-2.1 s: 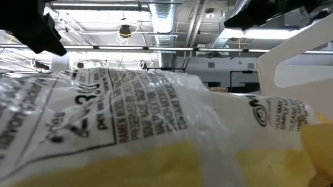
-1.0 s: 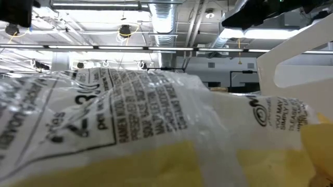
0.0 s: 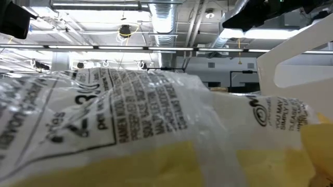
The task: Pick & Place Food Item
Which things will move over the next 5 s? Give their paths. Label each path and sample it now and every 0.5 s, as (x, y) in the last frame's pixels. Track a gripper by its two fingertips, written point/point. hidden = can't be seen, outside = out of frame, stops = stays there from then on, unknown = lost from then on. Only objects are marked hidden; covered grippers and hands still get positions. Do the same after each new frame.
blue and white food cup: hidden hidden hidden hidden hidden hidden hidden hidden (26, 74) (47, 55) (67, 42)
robot's left gripper: outside outside outside outside outside outside outside outside (2, 68)/(2, 67) (60, 29)/(60, 29) (78, 17)/(78, 17)

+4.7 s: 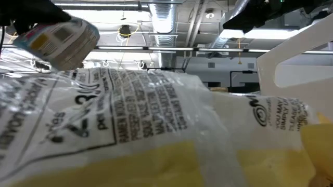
blue and white food cup: (61, 42) (70, 45) (76, 54) (88, 53) (100, 52) (99, 61) hidden hidden hidden hidden hidden
robot's left gripper: (70, 16)/(70, 16) (83, 25)/(83, 25) (87, 40)/(87, 39) (90, 45)/(90, 45) (116, 36)/(116, 36) (114, 52)/(114, 52) (114, 70)/(114, 70) (112, 80)/(112, 80) (111, 85)/(111, 85) (110, 89)/(110, 89) (104, 92)/(105, 94)
robot's right gripper: (223, 26)/(223, 26) (223, 26)/(223, 26) (223, 26)/(223, 26) (223, 26)/(223, 26) (225, 30)/(225, 30) (226, 31)/(226, 31) stops

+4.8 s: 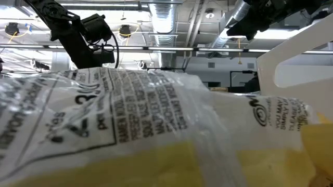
robot's left gripper: (105, 92)/(105, 93) (105, 91)/(106, 93) (110, 80)/(111, 80) (121, 73)/(121, 73) (113, 98)/(113, 98) (107, 103)/(107, 103) (115, 78)/(115, 78) (128, 38)/(128, 38) outside outside outside

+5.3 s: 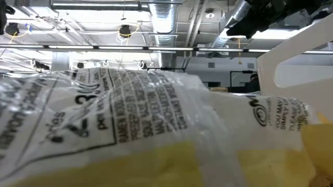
robot's left gripper: outside outside outside outside outside outside outside outside outside (46, 18)/(46, 18) (47, 78)/(47, 78)

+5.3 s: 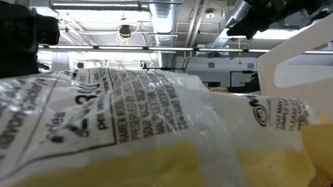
red ramen packet: hidden hidden hidden hidden hidden (96, 78) (104, 50) (117, 48) (121, 63) (121, 75) (132, 79)
robot's left gripper: (45, 92)/(46, 91) (48, 100)/(53, 94) (44, 125)/(49, 113) (49, 123)/(51, 114) (61, 104)/(61, 103) (79, 63)/(79, 63) (104, 11)/(104, 10) (117, 8)/(117, 8) (120, 39)/(120, 39) (127, 58)/(127, 58) (135, 60)/(135, 60)

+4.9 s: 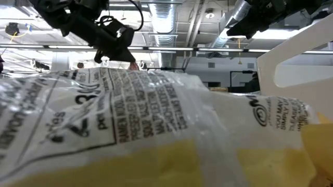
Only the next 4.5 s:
red ramen packet: (132, 79) (135, 79) (139, 79) (136, 86) hidden hidden hidden hidden hidden hidden
robot's left gripper: (134, 60)/(134, 60) (137, 61)/(137, 61) (140, 62)/(140, 62) (134, 68)/(134, 68) (128, 75)/(128, 75) (126, 85)/(126, 85) (127, 81)/(128, 80) (126, 71)/(129, 68) (127, 70)/(129, 68) (125, 72)/(127, 71)

